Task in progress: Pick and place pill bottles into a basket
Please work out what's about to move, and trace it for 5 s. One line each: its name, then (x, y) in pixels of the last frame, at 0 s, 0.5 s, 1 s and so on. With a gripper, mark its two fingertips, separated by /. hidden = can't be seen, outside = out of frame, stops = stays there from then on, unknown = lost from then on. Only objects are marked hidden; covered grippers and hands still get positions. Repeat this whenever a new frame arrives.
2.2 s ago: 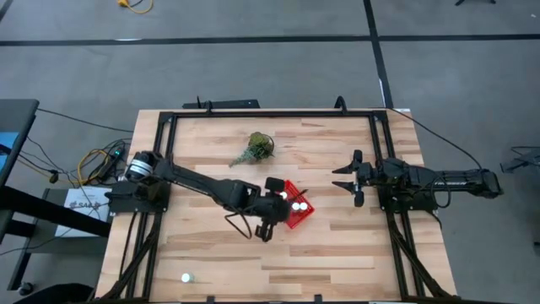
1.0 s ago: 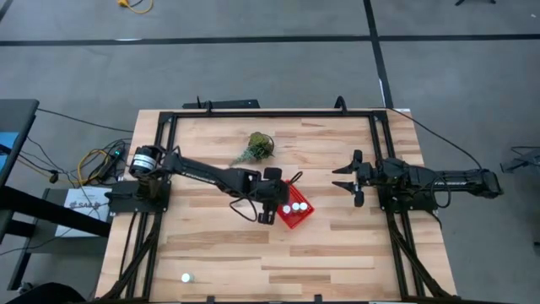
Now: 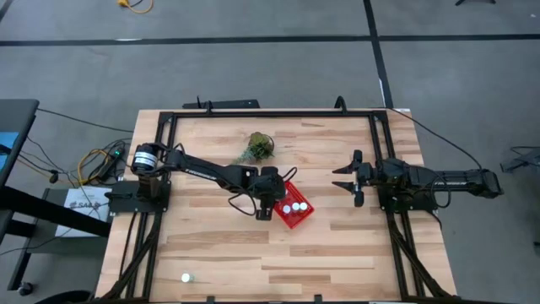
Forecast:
robot's left gripper: (279, 195)/(278, 201) (279, 193)/(277, 205) (279, 193)/(275, 207) (240, 204)/(238, 219) (205, 236)/(201, 252) (192, 255)/(189, 271) (186, 267)/(184, 283) (187, 267)/(185, 283) (186, 268)/(185, 284) (187, 266)/(186, 282) (192, 267)/(191, 277)

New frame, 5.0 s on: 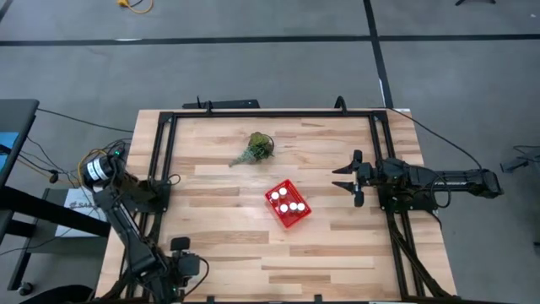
robot's left gripper: (192, 267)/(191, 277) (203, 259)/(203, 267) (237, 236)/(236, 243) (274, 214)/(273, 222) (282, 214)/(281, 221) (287, 208)/(285, 215) (290, 213)/(288, 219) (290, 210)/(288, 217) (294, 209)/(290, 221) (290, 214)/(284, 227) (244, 205)/(238, 217)

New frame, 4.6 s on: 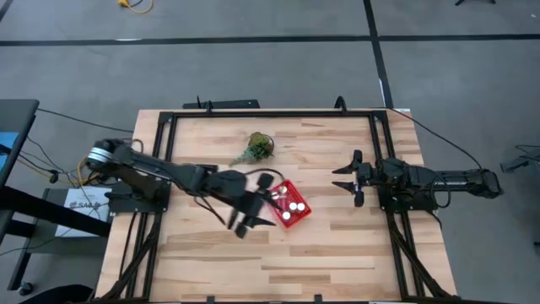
robot's left gripper: (284, 212)/(278, 225) (235, 204)/(229, 216) (212, 216)/(204, 228) (203, 221)/(195, 232) (198, 223)/(190, 233) (204, 208)/(199, 220) (205, 205)/(200, 217) (211, 189)/(209, 200) (212, 179)/(211, 190) stops

